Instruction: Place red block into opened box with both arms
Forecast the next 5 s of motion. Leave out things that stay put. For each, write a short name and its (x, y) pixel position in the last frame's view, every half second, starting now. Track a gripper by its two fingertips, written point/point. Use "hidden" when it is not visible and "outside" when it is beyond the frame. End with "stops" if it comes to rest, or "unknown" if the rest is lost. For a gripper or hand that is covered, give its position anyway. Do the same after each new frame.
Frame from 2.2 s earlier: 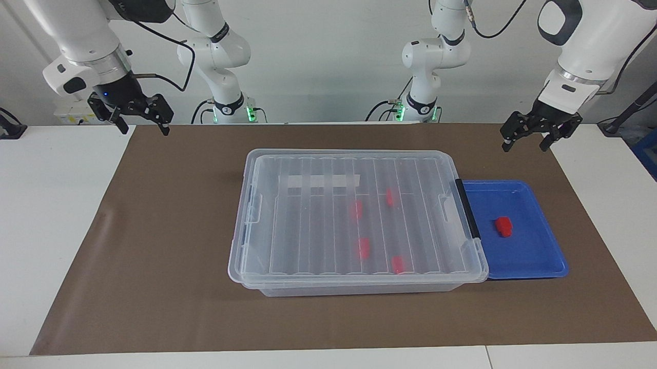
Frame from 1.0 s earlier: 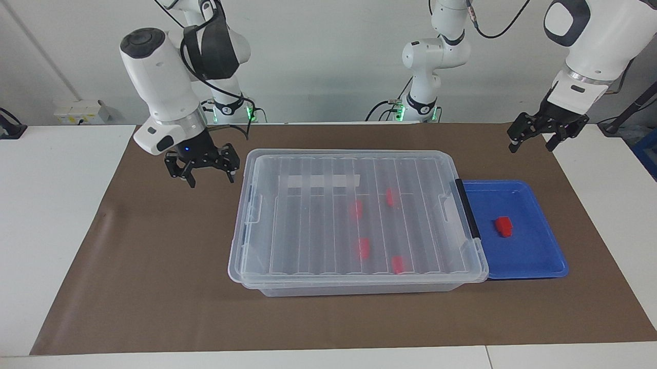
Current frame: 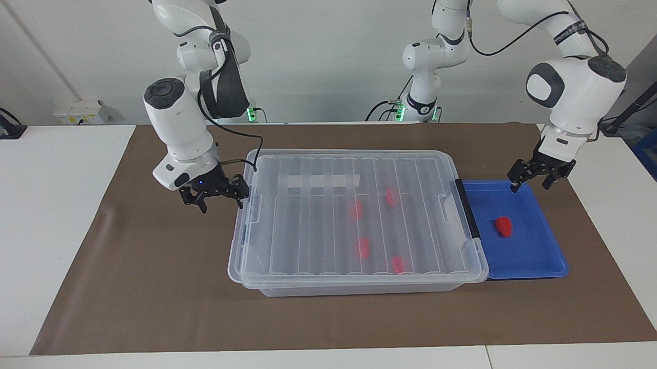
clear plastic lid: (352, 214) (352, 214) (352, 214) (331, 214) (299, 214) (285, 213) (279, 213) (274, 213) stops
red block: (503, 227) (503, 227) (503, 227) (504, 227) (506, 228) (513, 224) (513, 206) (485, 190) (441, 200) (416, 222) (411, 237)
robot's left gripper: (516, 189)/(546, 186) (508, 209)/(535, 205) (497, 227)/(523, 223) (496, 228)/(522, 224) (500, 229)/(514, 227) (505, 228)/(515, 227) (512, 205)/(522, 203) (463, 189)/(474, 186) (420, 202)/(430, 199) (410, 224)/(420, 221) (405, 241)/(415, 239)
robot's right gripper: (207, 210)/(240, 207) (207, 214)/(241, 210) (211, 219)/(244, 216) (184, 219)/(218, 219) (156, 215)/(190, 216) (142, 214)/(177, 215) (136, 212)/(172, 212) (128, 211)/(164, 210) (124, 203)/(162, 202) (118, 161)/(157, 163) (130, 130)/(168, 133)

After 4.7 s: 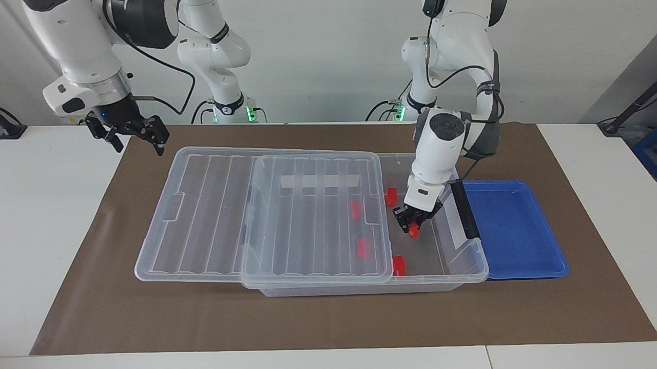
red block: (413, 229) (411, 241) stops
robot's left gripper: (406, 231)/(416, 228) (405, 244)/(414, 241) (405, 245)/(414, 242) (397, 245)/(422, 237) (398, 239)/(423, 229) (410, 213)/(437, 202) (434, 186)/(462, 174) (480, 176)/(509, 166) (507, 173)/(538, 166) (513, 169)/(543, 163) (512, 158)/(543, 153)
robot's right gripper: (122, 149)/(160, 152) (132, 130)/(169, 132) (133, 130)/(170, 132) (139, 129)/(176, 131) (139, 129)/(176, 131) (139, 129)/(176, 131) (139, 129)/(176, 131) (139, 129)/(176, 131) (139, 129)/(176, 131) (149, 138)/(159, 138) (126, 183)/(127, 182)

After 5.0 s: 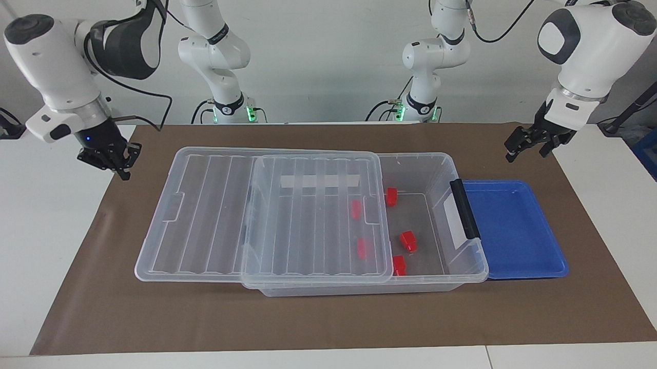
clear plastic lid: (271, 213) (271, 213) (272, 213) (292, 213) (311, 213) (332, 213) (350, 213) (355, 213) stops
robot's left gripper: (512, 159)/(543, 154) (510, 155)/(542, 150) (509, 151)/(541, 147) (509, 149)/(541, 145) (506, 149)/(539, 145) (500, 149)/(533, 146) stops
robot's right gripper: (126, 177)/(127, 177) (130, 218)/(131, 218) (147, 228)/(147, 228) (172, 229)/(172, 229) (198, 227)/(199, 227) (215, 225)/(216, 225) (239, 221)/(239, 221) (234, 221)/(234, 221) (195, 199)/(196, 199) (150, 139)/(175, 142) (132, 123)/(168, 127)

